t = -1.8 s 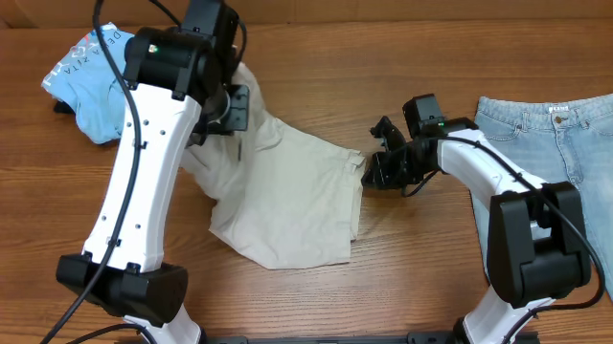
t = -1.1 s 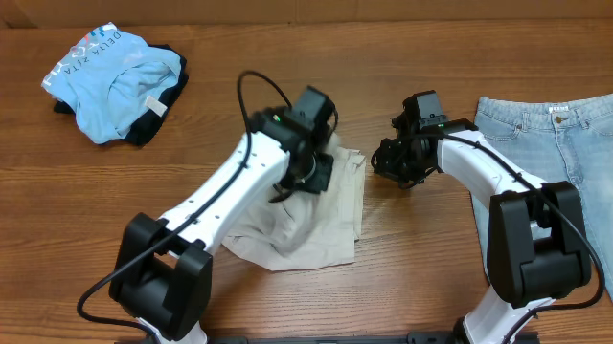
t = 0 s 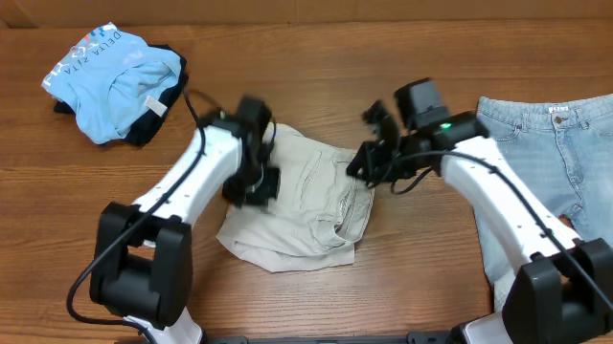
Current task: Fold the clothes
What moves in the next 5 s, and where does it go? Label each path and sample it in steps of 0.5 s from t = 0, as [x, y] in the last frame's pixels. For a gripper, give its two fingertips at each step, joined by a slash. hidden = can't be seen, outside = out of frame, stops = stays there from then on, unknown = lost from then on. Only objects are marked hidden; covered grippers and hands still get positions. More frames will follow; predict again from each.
beige shorts: [294, 201] [293, 202] [292, 204] [291, 204] [291, 204] [292, 204] [294, 204] [295, 203] [298, 189] [301, 181] [299, 178]
robot's left gripper: [266, 204]/[266, 204] [251, 232]/[251, 232] [248, 197]/[248, 197] [240, 200]/[243, 199] [247, 189]/[249, 189] [246, 161]/[259, 160] [253, 201]/[263, 201] [254, 231]/[254, 231] [251, 149]/[252, 149] [240, 169]/[241, 169] [247, 197]/[247, 196]
robot's right gripper: [349, 173]/[352, 173] [351, 257]/[352, 257] [341, 215]/[342, 215] [341, 277]/[342, 277] [334, 219]/[335, 219] [341, 189]/[341, 189] [363, 201]/[364, 201] [366, 172]/[366, 172] [341, 158]/[342, 158] [334, 167]/[335, 167] [324, 173]/[325, 173]

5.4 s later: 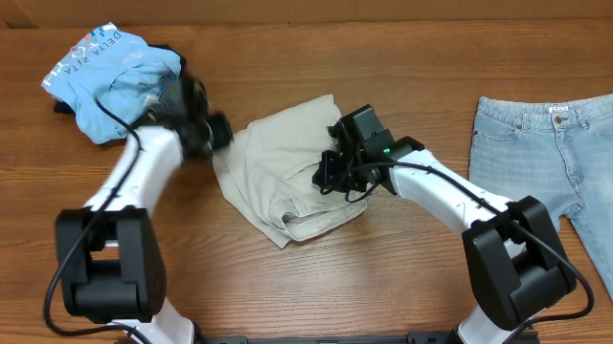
beige shorts: [292, 172] [293, 172] [296, 171] [306, 167] [314, 164] [324, 161] [334, 161] [327, 161] [317, 163] [320, 164] [296, 132]
robot's left gripper: [224, 134]/[229, 131] [220, 179]/[258, 160] [240, 217]/[270, 192] [264, 176]/[294, 156] [266, 178]/[296, 159] [280, 172]/[295, 154] [299, 174]/[309, 162] [279, 172]/[280, 171] [269, 173]/[294, 152] [297, 168]/[298, 167] [281, 159]/[284, 158]
robot's right gripper: [315, 181]/[316, 181] [329, 170]/[332, 171] [329, 174]/[331, 175] [325, 174]/[328, 176] [326, 177]/[329, 178] [326, 177]/[328, 178] [326, 177]/[329, 178] [355, 183]/[357, 184] [355, 186]/[356, 186] [354, 185]/[355, 186] [360, 182]/[361, 182]

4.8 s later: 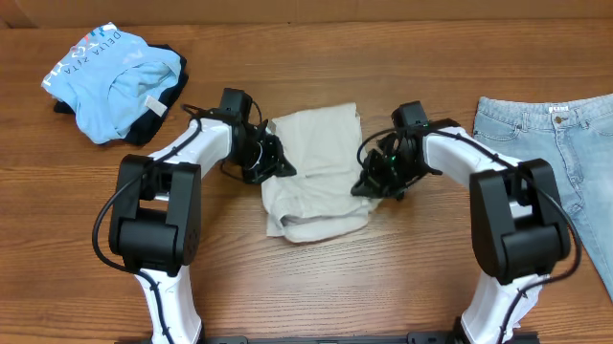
beige shorts: [317, 172] [265, 72] [146, 46] [126, 60] [107, 75] stops
robot's left gripper: [290, 176]/[293, 174] [256, 54]/[259, 53] [124, 20]/[126, 17] [87, 104]/[101, 69] [31, 82]/[61, 47] [169, 55]/[237, 92] [156, 71]/[230, 100] [160, 69]/[232, 97] stops
robot's right gripper: [354, 193]/[354, 193] [372, 168]/[373, 168] [376, 174]/[377, 175] [377, 177]/[378, 177] [377, 175]/[377, 175] [387, 151]/[399, 150] [431, 173]/[484, 156] [435, 174]/[490, 160] [480, 146]/[542, 143] [433, 194]/[481, 187] [425, 200]/[471, 190]

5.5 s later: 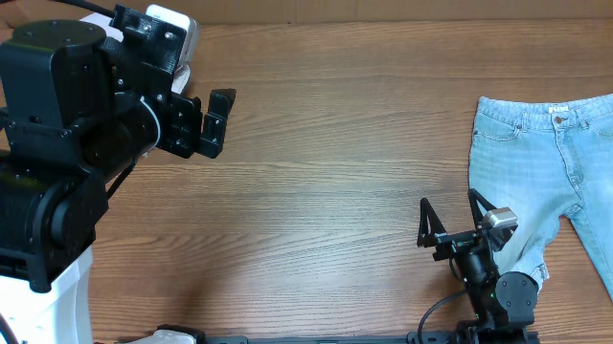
robot's left gripper: [162, 67]/[234, 95] [162, 75]/[233, 102] [149, 38]/[222, 49] [123, 118]/[194, 119] [132, 177]/[194, 173] [145, 197]/[201, 192] [156, 205]/[209, 200] stops

